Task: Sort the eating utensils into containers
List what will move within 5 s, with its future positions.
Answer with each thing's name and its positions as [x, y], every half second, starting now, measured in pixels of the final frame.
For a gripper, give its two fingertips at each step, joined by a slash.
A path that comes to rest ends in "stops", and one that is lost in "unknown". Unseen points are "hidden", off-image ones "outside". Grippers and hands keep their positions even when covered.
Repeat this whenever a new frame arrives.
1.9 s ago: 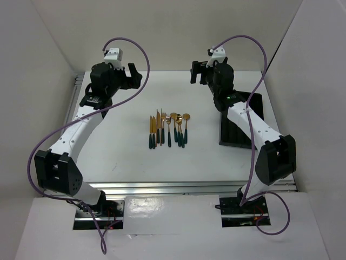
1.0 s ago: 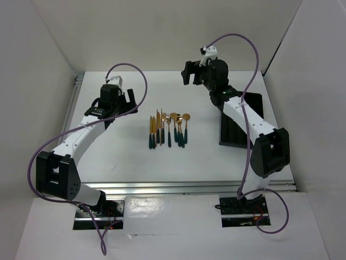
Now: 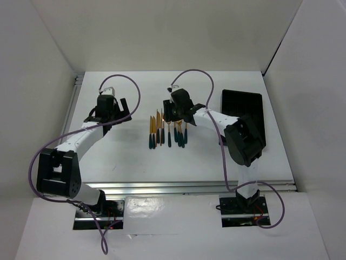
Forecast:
gold fork with dark green handle: [163, 128] [163, 128] [163, 128] [163, 128] [166, 127] [170, 119] [206, 115] [228, 115] [227, 120] [226, 122] [225, 122]
robot's right gripper: [164, 118]/[170, 117] [165, 125]/[170, 124] [163, 124]/[168, 123] [162, 124]/[167, 124] [164, 124]/[164, 124] [168, 118]/[168, 118] [216, 98]/[216, 98] [229, 111]/[229, 111] [226, 115]/[226, 115] [223, 116]/[227, 116] [215, 113]/[220, 113]

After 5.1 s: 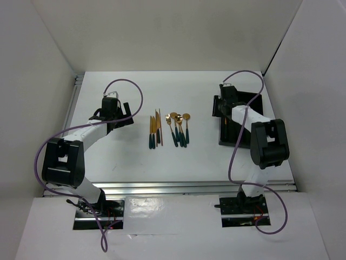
gold fork with dark green handle: [172, 131] [172, 131] [172, 131] [172, 131] [172, 130] [172, 128] [178, 118] [210, 109] [225, 110] [223, 119] [223, 125]
robot's right gripper: [213, 113]/[218, 114] [182, 115]/[186, 114] [168, 126]/[172, 125] [168, 129]/[172, 128] [169, 129]/[172, 128] [170, 127]/[170, 127] [178, 113]/[178, 113] [227, 103]/[227, 103] [228, 111]/[228, 111] [224, 117]/[226, 117] [199, 102]/[207, 102]

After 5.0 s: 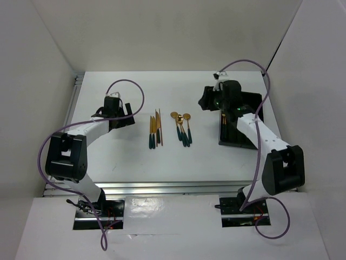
gold spoon with dark green handle: [182, 131] [182, 131] [182, 131] [182, 131] [181, 131] [181, 132] [180, 133] [179, 134] [193, 121] [226, 92] [233, 108]
robot's right gripper: [199, 102]/[207, 102] [178, 125]/[183, 124] [178, 128]/[181, 127] [182, 132]/[184, 131] [182, 133]/[184, 133] [180, 135]/[182, 135] [181, 139]/[183, 139] [180, 141]/[181, 141] [181, 132]/[183, 132] [226, 105]/[228, 105] [231, 117]/[233, 118]

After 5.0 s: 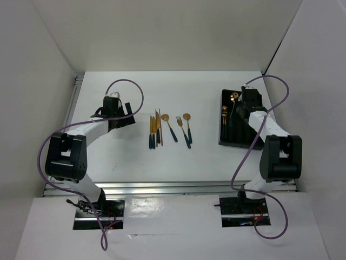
gold spoon with dark green handle: [233, 108] [231, 114] [232, 115] [232, 120] stops
gold spoon with dark green handle: [170, 128] [170, 128] [170, 128] [170, 128] [170, 128] [170, 128] [170, 128] [170, 128] [170, 127] [215, 102] [232, 108]
robot's right gripper: [232, 117]/[233, 117] [231, 122]/[232, 123] [232, 121]/[234, 121] [231, 125]/[235, 126] [211, 113]/[220, 113] [178, 131]/[184, 129] [168, 133]/[174, 131] [169, 132]/[173, 131] [171, 130]/[173, 130] [209, 106]/[211, 106] [233, 118]/[235, 118]

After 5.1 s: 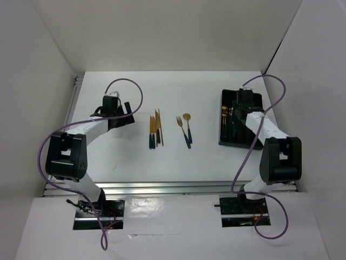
gold fork with dark green handle: [184, 132] [184, 132] [184, 132] [183, 132] [176, 133] stops
gold spoon with dark green handle: [234, 112] [233, 122] stops
gold spoon with dark green handle: [188, 128] [188, 128] [188, 128] [187, 128] [181, 128] [181, 128] [181, 127] [181, 126] [188, 124] [213, 107] [232, 112]
robot's right gripper: [235, 120]/[237, 120] [233, 126]/[234, 127] [227, 118]/[235, 119] [192, 124]/[198, 123] [184, 127]/[190, 126] [181, 128]/[186, 128] [175, 130]/[181, 130] [180, 130]/[182, 130] [186, 126]/[187, 126] [213, 109]/[214, 110] [233, 118]/[234, 118]

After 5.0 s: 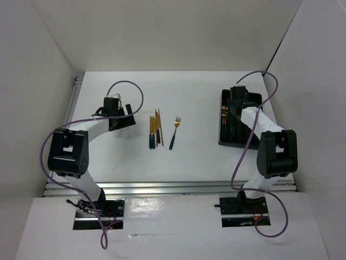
gold fork with dark green handle: [175, 133] [175, 133] [175, 133] [175, 133] [175, 133] [175, 133] [175, 133] [183, 129] [200, 122] [216, 114] [225, 110]
gold spoon with dark green handle: [232, 112] [233, 121] [233, 122] stops
robot's right gripper: [233, 118]/[234, 118] [235, 124]/[236, 124] [233, 124]/[235, 125] [230, 121]/[237, 121] [195, 113]/[202, 114] [173, 126]/[179, 126] [171, 133]/[176, 133] [172, 136]/[174, 136] [175, 134]/[177, 134] [213, 109]/[215, 109] [231, 116]/[232, 116]

